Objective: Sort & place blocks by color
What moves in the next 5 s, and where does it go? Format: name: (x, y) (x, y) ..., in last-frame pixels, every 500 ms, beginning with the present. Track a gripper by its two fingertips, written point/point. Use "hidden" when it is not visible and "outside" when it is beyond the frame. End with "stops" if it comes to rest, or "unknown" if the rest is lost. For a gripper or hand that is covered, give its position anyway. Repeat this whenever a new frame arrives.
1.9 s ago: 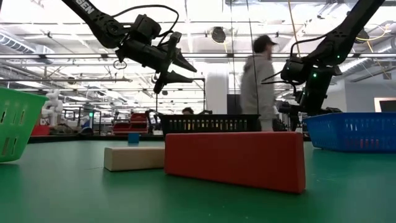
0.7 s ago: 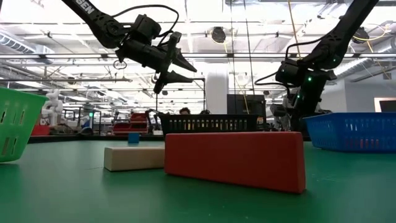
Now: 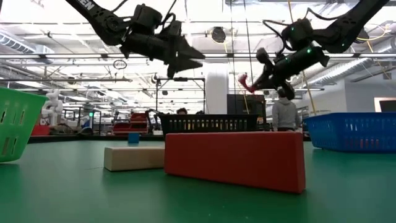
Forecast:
red arch block: (246, 84) (234, 70) (227, 62) (221, 52) (220, 42) (220, 43) (209, 68) (198, 92) (197, 109) (197, 118) hidden
robot's left gripper: (202, 65)/(204, 57) (202, 63)/(205, 61) (207, 54)/(214, 52) (216, 40)/(222, 35) (218, 37)/(223, 32) (220, 38)/(224, 35) (218, 54)/(221, 49) (201, 89)/(206, 82) (201, 102)/(208, 95) (198, 106)/(214, 85) (226, 67)/(237, 38)
robot's right gripper: (253, 88)/(253, 89) (237, 76)/(238, 77) (230, 68)/(231, 69) (225, 60)/(225, 61) (222, 49)/(222, 51) (220, 45)/(222, 54) (247, 78)/(256, 91) (272, 106)/(283, 110) (273, 120)/(282, 121) (273, 119)/(282, 119) (270, 116)/(281, 119)

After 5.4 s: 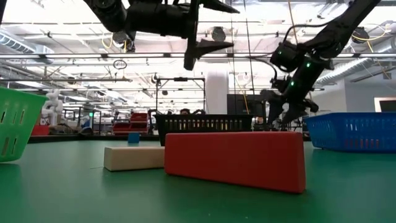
orange cube block: hidden hidden hidden (270, 109) (295, 70) (371, 92) hidden hidden hidden hidden hidden
robot's left gripper: (233, 43)/(238, 12) (227, 22)/outside (225, 21)/outside (220, 35)/(225, 11) (179, 100)/(191, 89) (164, 112)/(175, 103) (156, 116)/(168, 110) (132, 122)/(146, 121) (128, 124)/(140, 123) (130, 135)/(141, 136) (134, 141)/(136, 141)
robot's right gripper: (268, 123)/(280, 125) (262, 137)/(275, 138) (263, 139)/(269, 141) (264, 110)/(270, 114) (288, 66)/(293, 75) (375, 95)/(386, 101) (372, 106)/outside (354, 86)/(377, 104) (343, 86)/(366, 103) (329, 86)/(352, 103) (324, 87)/(345, 104)

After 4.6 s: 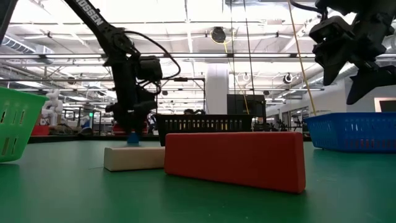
blue cube block: (134, 138) (137, 135) (150, 124) (170, 110) (184, 101) (187, 97) hidden hidden hidden hidden hidden
robot's left gripper: (131, 136)/(141, 137) (134, 139)/(136, 139) (144, 119)/(144, 119) (175, 101)/(175, 101) (180, 98)/(180, 98) (187, 90)/(187, 90) (186, 91)/(189, 88) (193, 52)/(194, 44) outside outside outside
robot's right gripper: (327, 86)/(350, 103) (323, 87)/(344, 103) (320, 88)/(340, 104) (311, 86)/(331, 103) (291, 78)/(307, 95) (264, 53)/(274, 71) (264, 51)/(274, 70) (244, 23)/(250, 50) (243, 23)/(250, 63) outside outside

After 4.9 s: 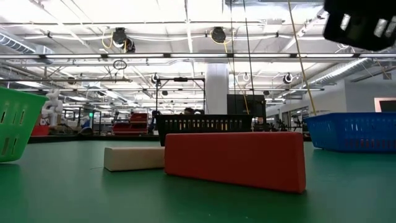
red rectangular block: (236, 160) (236, 160) (236, 160) (236, 160) (236, 160) (232, 160) (223, 159) (209, 114) (189, 1) (181, 81) (204, 119)
robot's right gripper: outside outside outside/(251, 30) (261, 12)/(247, 84) (272, 103)/(255, 134) (284, 125)/(276, 151) (225, 157)/(235, 172) (237, 167)/(238, 172) outside (184, 83)/(186, 84) (208, 118)/(211, 118)

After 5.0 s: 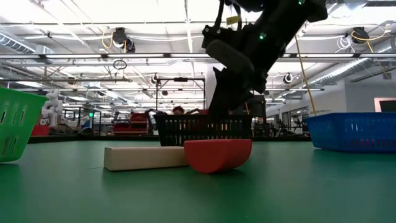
robot's left gripper: outside outside (134, 10)/outside (147, 34)/(150, 19) (134, 42)/(132, 20) (161, 71)/(163, 62) (163, 49)/(156, 20) (159, 109)/(149, 90) (150, 162)/(141, 162) (159, 160)/(158, 157) (195, 50)/(199, 33)
robot's right gripper: (208, 118)/(211, 118) (204, 109)/(214, 112) (213, 36)/(222, 51) outside/(252, 9) (299, 19)/(300, 47) (298, 37)/(301, 66) (294, 30)/(295, 59) stops

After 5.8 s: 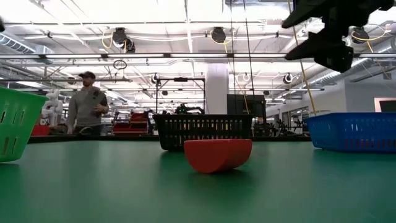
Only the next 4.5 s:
robot's left gripper: outside outside outside outside outside (32, 35)/outside (34, 32)/outside (28, 43)/outside (27, 47)/outside (25, 55)/outside
robot's right gripper: (285, 28)/(288, 57) outside/(253, 33) outside/(261, 31) outside/(263, 30) outside (234, 21)/(238, 63) (226, 62)/(230, 91) (197, 58)/(209, 92) (212, 101)/(222, 128) (209, 98)/(218, 121)

